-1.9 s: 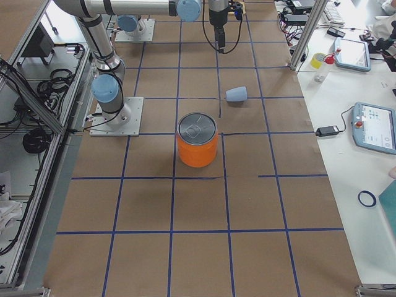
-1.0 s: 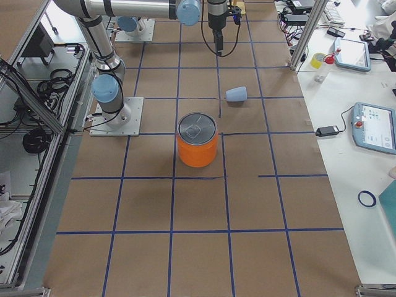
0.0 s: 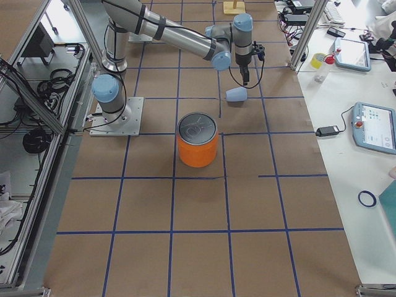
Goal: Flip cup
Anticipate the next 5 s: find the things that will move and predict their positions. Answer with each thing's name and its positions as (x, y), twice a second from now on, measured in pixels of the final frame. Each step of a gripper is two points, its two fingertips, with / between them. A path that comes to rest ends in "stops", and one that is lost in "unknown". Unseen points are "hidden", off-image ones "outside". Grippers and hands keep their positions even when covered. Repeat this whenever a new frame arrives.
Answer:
light blue cup: (236, 95) (236, 95) (236, 95) (236, 93) (236, 87) (233, 76) (228, 61) (224, 57) (221, 58) stops
left gripper: (246, 85)/(245, 80) (245, 91)/(244, 84) (244, 96)/(243, 89) (244, 99)/(242, 91) (245, 91)/(242, 84) (241, 78)/(236, 71) (235, 60)/(227, 55) (231, 53)/(221, 50) (227, 53)/(216, 52) stops

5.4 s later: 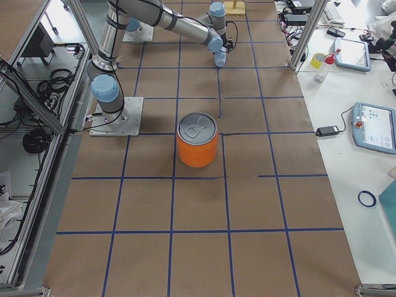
light blue cup: (220, 57) (220, 57) (220, 57) (220, 57) (220, 57) (220, 57) (220, 57) (220, 57) (220, 57) (220, 56) (224, 49)
left gripper: (227, 52)/(214, 51) (227, 49)/(214, 47) (227, 46)/(214, 43) (227, 43)/(214, 39) (222, 46)/(215, 42) (218, 48)/(215, 44) (215, 49)/(214, 45) (213, 50)/(213, 45) stops

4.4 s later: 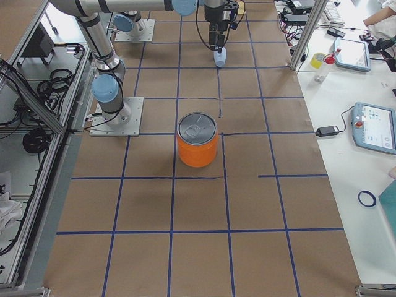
light blue cup: (220, 57) (223, 50) (226, 43) (230, 36) (233, 31) (235, 26) stops
right gripper: (220, 53)/(220, 48) (225, 46)/(224, 42) (229, 39)/(228, 35) (233, 33)/(231, 29) (235, 29)/(234, 24) (237, 24)/(236, 20) (237, 22)/(235, 17) (234, 20)/(232, 16) (231, 19)/(230, 15) outside outside

